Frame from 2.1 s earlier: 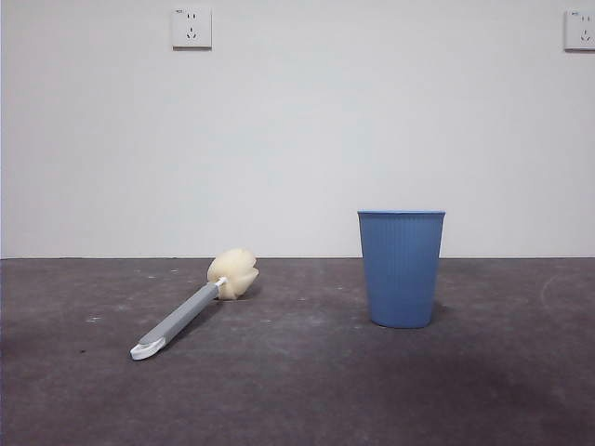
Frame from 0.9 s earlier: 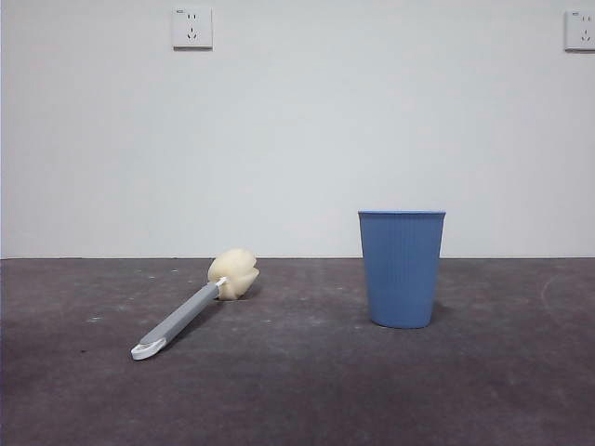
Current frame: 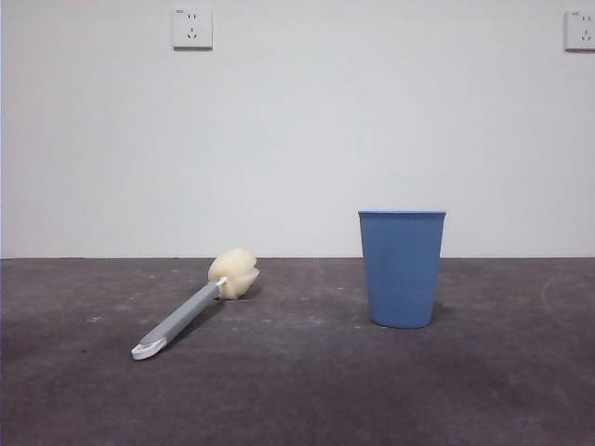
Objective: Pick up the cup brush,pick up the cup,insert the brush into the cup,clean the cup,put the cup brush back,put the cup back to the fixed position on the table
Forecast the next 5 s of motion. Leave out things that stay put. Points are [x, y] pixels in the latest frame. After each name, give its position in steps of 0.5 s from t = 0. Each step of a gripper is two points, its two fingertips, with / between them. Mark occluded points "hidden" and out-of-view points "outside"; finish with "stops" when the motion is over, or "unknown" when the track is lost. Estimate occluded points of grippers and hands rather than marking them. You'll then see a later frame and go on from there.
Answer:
cup brush with grey handle and sponge head: [199, 301] [199, 301] [199, 301] [199, 301] [199, 301] [200, 301] [206, 268] [207, 151] [125, 42] [121, 61] [124, 61]
left gripper: outside [3, 90]/[21, 43] [120, 168]/[199, 128] [126, 300]/[213, 299] [128, 329]/[204, 337] [150, 334]/[187, 339] [150, 299]/[174, 304] [125, 170]/[152, 173] [13, 50]/[34, 57] [0, 63]/[8, 70] [0, 62]/[11, 69]
right gripper: outside outside outside outside outside outside outside outside [440, 181]/[518, 221] [379, 257]/[455, 267] [356, 257]/[429, 263]

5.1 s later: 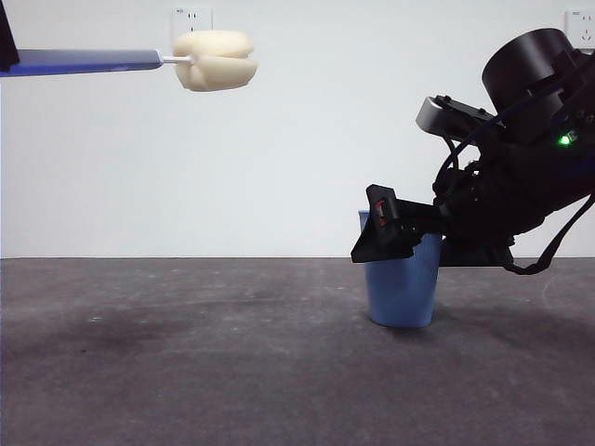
cup brush with grey handle and sponge head: [125, 61] [123, 62] [156, 110] [213, 199] [259, 211] [275, 219] [286, 228] [235, 212] [285, 218] [282, 232] [217, 176]
blue ribbed plastic cup: [402, 267] [396, 265] [438, 253] [522, 246] [494, 224] [439, 230] [451, 233] [469, 231] [454, 225] [447, 225] [449, 204]
left gripper: [0, 62]/[11, 69] [0, 63]/[11, 69] [0, 108]/[6, 115] [10, 196]/[24, 205] [58, 205]/[76, 217] [114, 200]/[133, 214] [130, 209]/[150, 224] [7, 181]/[16, 192] [127, 201]/[146, 215] [130, 222]/[145, 238] [48, 158]/[58, 170]
right gripper: [353, 257]/[426, 262] [355, 258]/[414, 262] [400, 264]/[453, 251] [513, 300]/[514, 271] [499, 287]/[481, 262] [448, 300]/[435, 271] [464, 305]/[449, 275] [476, 299]/[462, 271] [462, 294]/[448, 266] [456, 295]/[443, 267] [440, 264]/[448, 243]

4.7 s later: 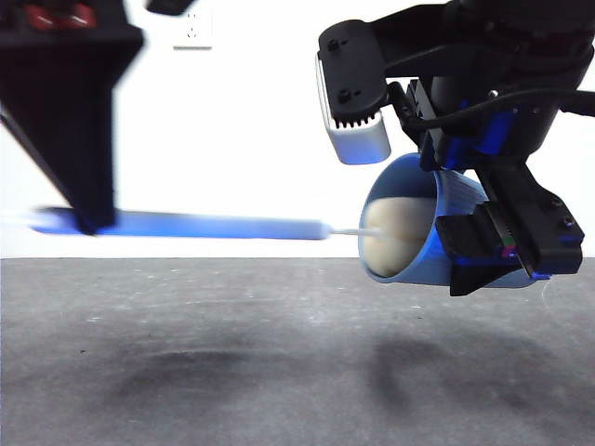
cup brush with grey handle and sponge head: [256, 229] [192, 143] [168, 166] [184, 260] [191, 301] stops
blue ribbed plastic cup: [444, 224] [452, 192] [485, 81] [515, 0] [512, 0] [468, 9] [424, 129] [413, 238] [413, 262] [415, 265] [406, 263]
left gripper: [82, 218]/[97, 233] [26, 120]/[33, 130] [53, 164]/[68, 171] [123, 286]/[148, 290] [142, 333]/[167, 336] [121, 322]/[196, 306] [53, 189]/[137, 144] [11, 160]/[93, 115] [5, 161]/[87, 117] [1, 162]/[83, 122] [5, 160]/[87, 118]
right gripper: [453, 295]/[440, 267] [431, 245]/[454, 227] outside outside outside outside [369, 156]/[437, 165] [370, 235]/[432, 237] [372, 260]/[433, 259] [370, 274]/[444, 274] [396, 222]/[476, 223]

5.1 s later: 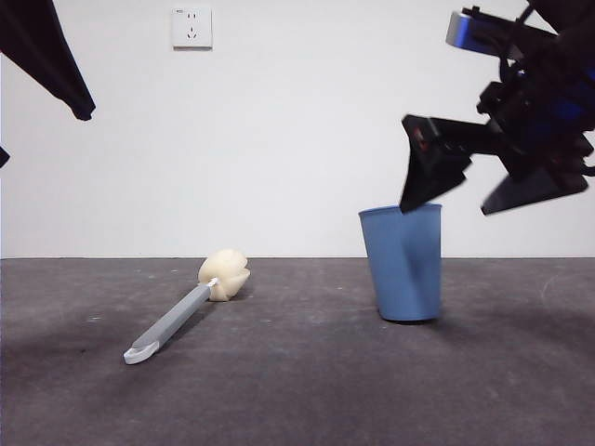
left gripper: [6, 159]/[87, 117] [3, 173]/[71, 127] [0, 206]/[27, 160] [0, 195]/[11, 149] outside outside outside outside outside outside outside
right gripper: [403, 209]/[483, 211] [479, 176]/[570, 209] [554, 178]/[593, 218] [569, 181]/[593, 221] [569, 181]/[593, 221] [569, 181]/[593, 221] [569, 181]/[593, 221] [569, 181]/[593, 221] outside outside outside

